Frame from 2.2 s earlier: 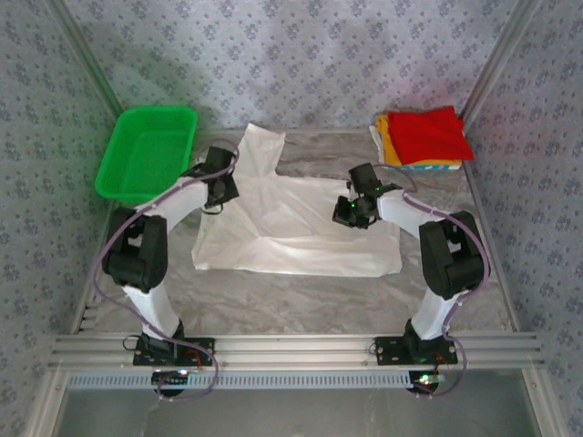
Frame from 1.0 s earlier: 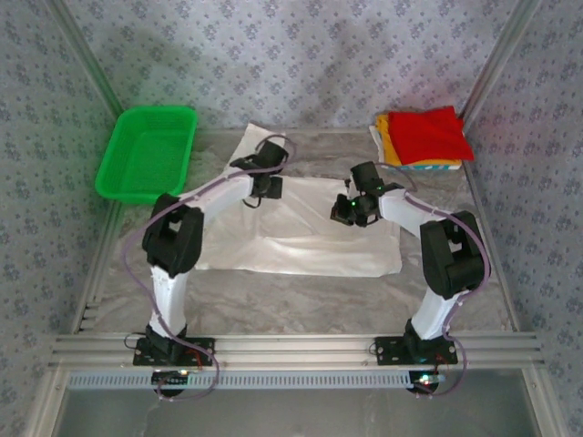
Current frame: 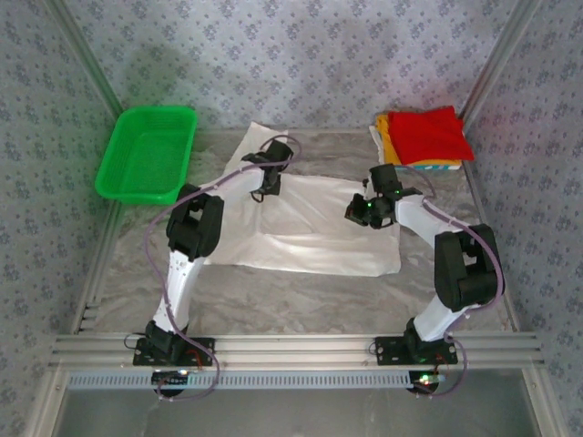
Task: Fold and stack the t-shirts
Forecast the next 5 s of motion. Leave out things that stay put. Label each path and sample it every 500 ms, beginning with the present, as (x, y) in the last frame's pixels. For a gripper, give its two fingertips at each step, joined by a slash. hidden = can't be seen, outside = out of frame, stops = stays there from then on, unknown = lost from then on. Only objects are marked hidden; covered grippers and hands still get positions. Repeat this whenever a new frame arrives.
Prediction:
robot's left gripper: (261, 187)/(261, 187) (266, 178)/(273, 179) (225, 191)/(237, 189) (208, 244)/(218, 240) (211, 273)/(222, 267) (218, 168)/(235, 164) (237, 132)/(252, 129) (230, 137)/(246, 130) (237, 140)/(247, 133) (251, 137)/(251, 137) (248, 134)/(248, 134)
robot's right gripper: (347, 217)/(348, 217) (348, 217)/(348, 218) (350, 218)/(350, 218) (345, 229)/(346, 229) (351, 235)/(352, 236) (352, 221)/(353, 222) (361, 186)/(364, 188) (364, 182)/(368, 185) (360, 180)/(363, 182) (363, 184)/(366, 186) (390, 166)/(400, 171)

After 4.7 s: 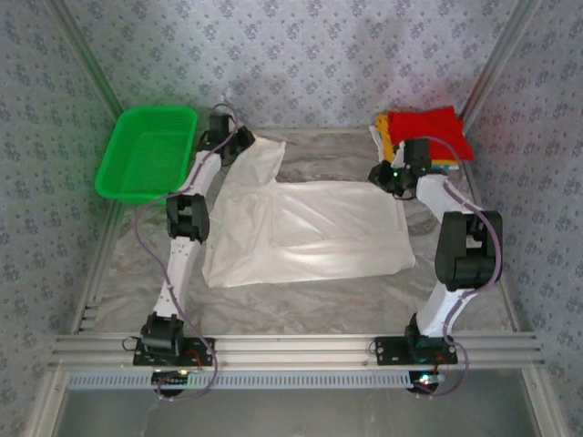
white t-shirt: (296, 226) (296, 224) (296, 219) (296, 219) (296, 219) (298, 214) (303, 210) (305, 214) (306, 219) (307, 222) (307, 225)
robot's left gripper: (252, 138)/(252, 138) (246, 119)/(246, 119) (245, 113)/(245, 113) (247, 115)/(247, 115) (246, 114)/(246, 114) (228, 103)/(228, 103) (228, 124)/(228, 124) (221, 139)/(221, 139) (220, 160)/(220, 160) (206, 163)/(206, 163) (201, 184)/(201, 184)
robot's right gripper: (370, 177)/(374, 180) (392, 173)/(402, 179) (386, 181)/(395, 185) (389, 181)/(399, 185) (389, 180)/(390, 180) (402, 165)/(403, 165) (401, 164)/(402, 165) (398, 175)/(399, 175) (399, 176)/(400, 176) (406, 175)/(406, 176) (408, 197)/(409, 197)

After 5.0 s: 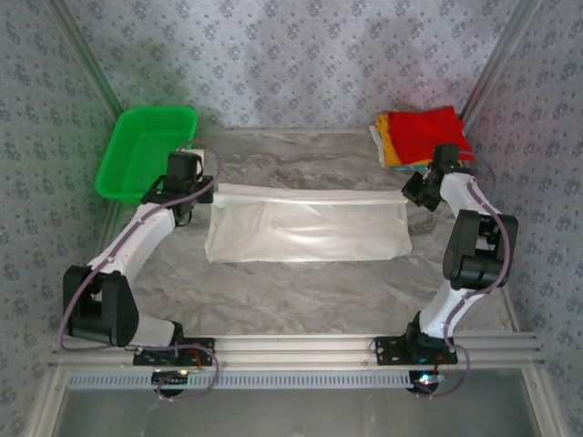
robot's left gripper: (201, 184)/(201, 184) (202, 200)/(203, 200) (206, 196)/(223, 196) (233, 198)/(247, 199) (241, 217)/(242, 217) (243, 212)/(243, 212) (212, 233)/(225, 230) (225, 239)/(225, 239) (221, 247)/(229, 247) (214, 247)/(226, 245) (233, 243)/(233, 243)
robot's right gripper: (408, 197)/(408, 197) (413, 210)/(414, 211) (404, 198)/(412, 204) (374, 196)/(382, 201) (374, 195)/(382, 200) (375, 198)/(383, 202) stops

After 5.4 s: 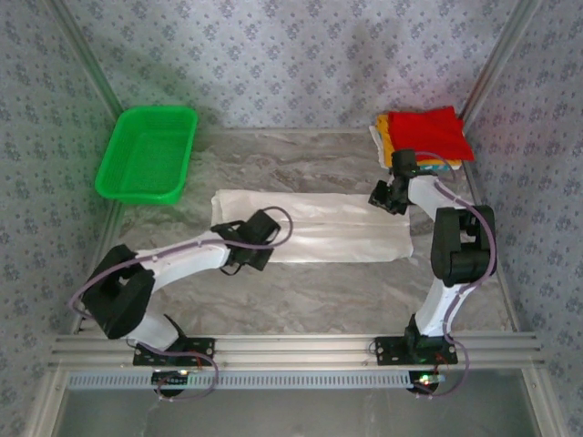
robot's left gripper: (257, 252)/(257, 252) (257, 255)/(262, 260) (224, 225)/(247, 230) (238, 239)/(257, 241) (247, 243)/(247, 243) (282, 232)/(282, 232) (264, 218)/(279, 222) (273, 211)/(289, 215) (272, 219)/(272, 219) (273, 198)/(273, 198) (268, 208)/(282, 214)

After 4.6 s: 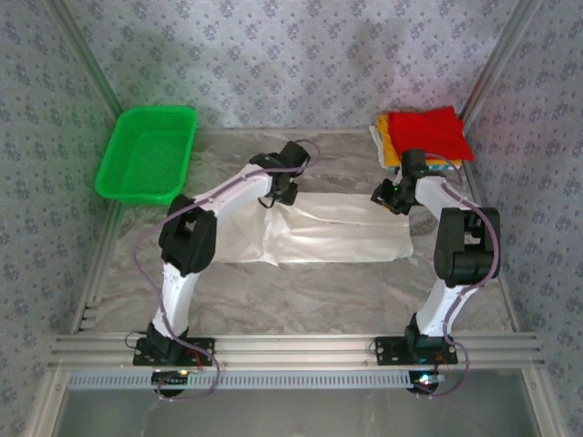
robot's left gripper: (275, 193)/(286, 197) (248, 204)/(270, 210) (223, 213)/(235, 211) (233, 223)/(245, 220) (239, 212)/(239, 212) (235, 209)/(241, 207) (238, 210)/(242, 209) (232, 204)/(232, 204) (221, 192)/(221, 192) (207, 200)/(219, 199) (264, 223)/(278, 231)
robot's right gripper: (375, 201)/(383, 206) (374, 202)/(383, 207) (373, 204)/(382, 210) (374, 204)/(382, 210) (378, 208)/(386, 214) (381, 210)/(389, 216) (382, 211)/(390, 217) (387, 214)/(393, 220) (393, 217)/(396, 220) stops

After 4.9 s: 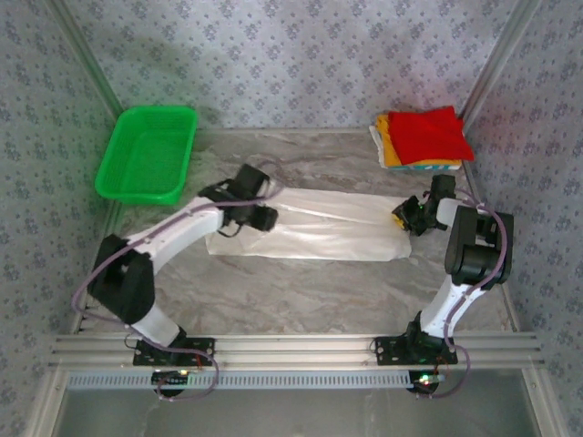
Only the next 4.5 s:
white t-shirt: (306, 223) (306, 223) (306, 223) (306, 223) (305, 224) (305, 225) (304, 226) (294, 229) stops
robot's left gripper: (253, 213)/(269, 218) (259, 229)/(266, 235) (254, 226)/(254, 226) (251, 242)/(251, 243) (234, 209)/(249, 217) (230, 214)/(233, 214) (237, 201)/(239, 200) (276, 144)/(282, 143) (255, 158)/(263, 157) (267, 193)/(267, 193)
robot's right gripper: (394, 216)/(396, 220) (394, 215)/(396, 219) (393, 215)/(396, 219) (393, 214)/(396, 219) (393, 212)/(399, 220) (375, 204)/(376, 205) (376, 236)/(377, 236) (321, 272)/(324, 273) (320, 203)/(321, 204) (314, 201)/(315, 202)

